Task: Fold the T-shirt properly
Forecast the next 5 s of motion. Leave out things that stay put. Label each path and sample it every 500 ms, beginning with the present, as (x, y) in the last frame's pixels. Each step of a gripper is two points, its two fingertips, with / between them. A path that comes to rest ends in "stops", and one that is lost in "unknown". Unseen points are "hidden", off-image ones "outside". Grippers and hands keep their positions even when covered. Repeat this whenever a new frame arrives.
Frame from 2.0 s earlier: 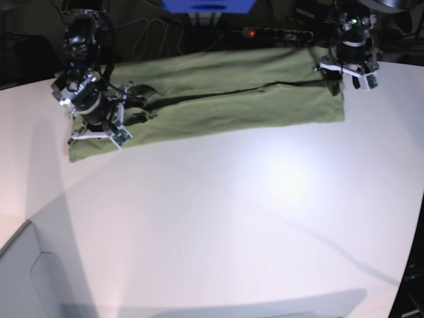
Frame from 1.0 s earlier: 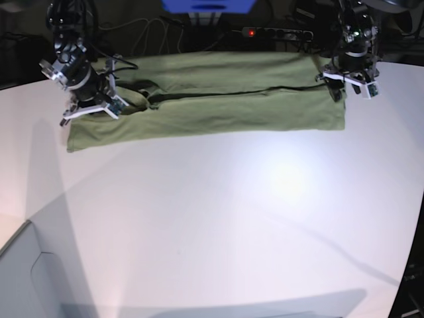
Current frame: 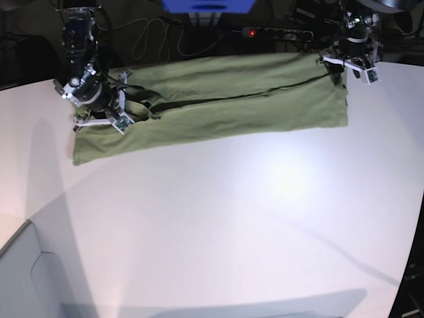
green T-shirt: (211, 102) (210, 104) (207, 110) (194, 112) (175, 111) (168, 111) (165, 110) (162, 110) (160, 109) (160, 109) (161, 112)
robot's left gripper: (366, 75)/(347, 81) (354, 83)/(346, 85) (363, 95)/(361, 96) (282, 115)/(280, 114) (206, 111)/(204, 109) (179, 108)/(176, 107) (170, 107)/(168, 106) (181, 122)/(156, 105) (237, 137)/(207, 125) (280, 131)/(252, 128) (277, 130)/(250, 127)
robot's right gripper: (119, 118)/(119, 118) (119, 118)/(119, 118) (119, 120)/(119, 120) (120, 119)/(119, 120) (120, 119)/(119, 120) (120, 119)/(119, 120) (120, 119)/(119, 120) (114, 118)/(114, 118) (97, 119)/(78, 133) (79, 120)/(52, 129) (95, 121)/(69, 128)

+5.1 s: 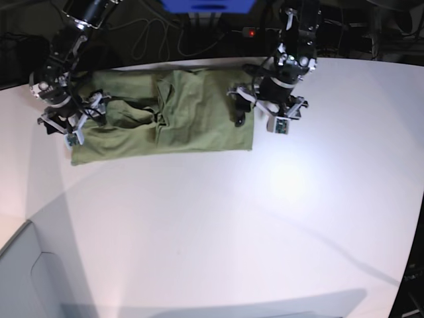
green T-shirt: (162, 113) (163, 120) (160, 124) (187, 123) (197, 121) stops
robot's left gripper: (278, 130)/(250, 127) (277, 124)/(250, 121) (276, 131)/(250, 128) (275, 131)/(249, 128) (275, 128)/(249, 126) (283, 127)/(256, 125) (316, 119)/(289, 120) (324, 116)/(297, 118) stops
robot's right gripper: (97, 123)/(71, 130) (92, 139)/(89, 140) (86, 144)/(84, 144) (169, 145)/(167, 146) (207, 133)/(206, 134) (211, 129)/(197, 147) (185, 151)/(166, 169) (184, 159)/(176, 167) (175, 149)/(174, 150) (162, 178)/(137, 196) (173, 160)/(151, 178)

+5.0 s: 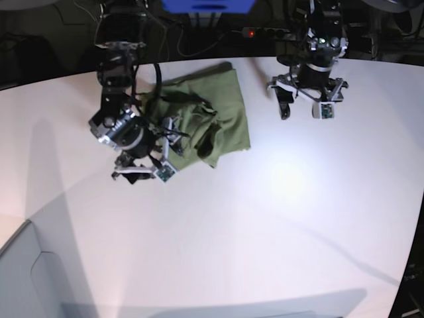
robot's left gripper: (324, 116)/(297, 118) (324, 117)/(297, 119) (358, 111)/(332, 117) (359, 108)/(333, 114) (359, 107)/(333, 113) (359, 108)/(333, 114) (358, 113)/(333, 119) (359, 115)/(334, 122) (360, 116)/(335, 123) (361, 116)/(335, 123) (304, 111)/(277, 118)
robot's right gripper: (173, 160)/(151, 178) (204, 116)/(185, 140) (191, 146)/(168, 169) (194, 155)/(174, 176) (211, 147)/(191, 168) (201, 152)/(200, 153) (228, 119)/(227, 121) (246, 110)/(246, 111) (254, 96)/(253, 98) (226, 102)/(209, 130) (152, 131)/(127, 149)

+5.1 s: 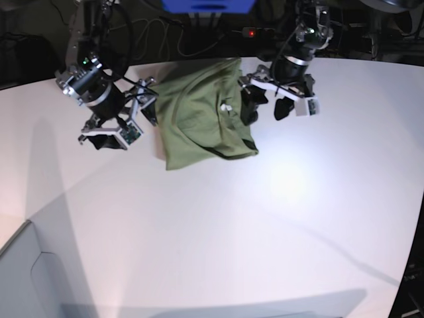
green T-shirt: (201, 113) (201, 113) (201, 113) (201, 113) (201, 113) (201, 113) (201, 113) (202, 113) (207, 114) (218, 114) (225, 113)
robot's left gripper: (289, 114)/(261, 120) (245, 106)/(218, 108) (234, 110)/(206, 109) (249, 107)/(220, 102) (242, 134)/(214, 131) (262, 129)/(234, 129) (245, 138)/(218, 138) (242, 133)/(237, 133) (248, 126)/(248, 126) (267, 128)/(267, 128) (274, 112)/(273, 112)
robot's right gripper: (148, 131)/(123, 149) (145, 126)/(120, 143) (145, 126)/(120, 143) (147, 126)/(122, 143) (146, 126)/(121, 143) (146, 127)/(121, 145) (146, 127)/(121, 144) (146, 127)/(121, 144) (169, 131)/(169, 131) (196, 121)/(195, 122) (204, 117)/(203, 118)

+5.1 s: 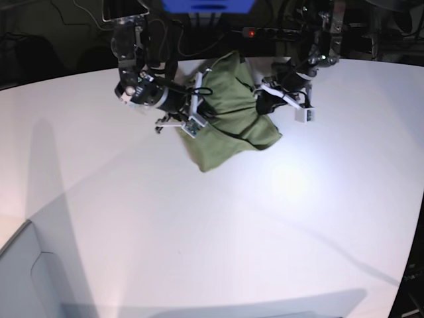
green T-shirt: (226, 113) (225, 114) (224, 115) (223, 116) (220, 116) (217, 115) (205, 129) (194, 134) (184, 133) (174, 133) (174, 133)
robot's left gripper: (274, 113)/(273, 113) (277, 116)/(277, 116) (278, 119)/(277, 119) (283, 130)/(269, 131) (277, 98)/(254, 102) (252, 96)/(249, 96) (259, 124)/(256, 123) (223, 150)/(222, 147) (195, 157)/(196, 154) (196, 179)/(196, 162) (307, 207)/(296, 193)
robot's right gripper: (206, 117)/(206, 117) (202, 142)/(201, 143) (193, 148)/(192, 149) (175, 152)/(174, 153) (162, 133)/(162, 133) (158, 130)/(158, 130) (102, 134)/(101, 134) (71, 130)/(70, 131) (67, 120)/(66, 120) (81, 121)/(81, 121) (106, 135)/(105, 135)

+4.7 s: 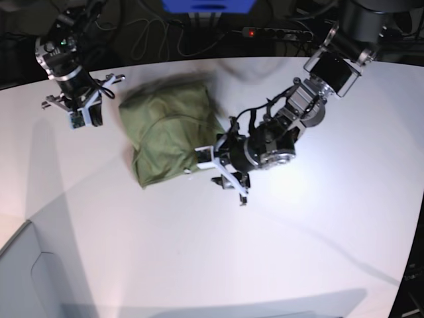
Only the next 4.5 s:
green T-shirt: (174, 133) (174, 133) (183, 128) stops
robot's left gripper: (220, 188)/(217, 171) (358, 185)/(344, 175) (381, 142)/(366, 136) (375, 119)/(360, 115) (383, 105)/(368, 102) (378, 88)/(363, 85) (368, 38)/(368, 38) (312, 16)/(312, 16) (303, 21)/(303, 21) (276, 14)/(276, 14)
robot's right gripper: (92, 126)/(92, 126) (119, 123)/(118, 124) (120, 115)/(119, 115) (197, 110)/(196, 111) (211, 105)/(210, 106) (181, 110)/(180, 110) (145, 51)/(145, 52) (149, 16)/(148, 16) (157, 21)/(156, 21) (153, 22)/(153, 22)

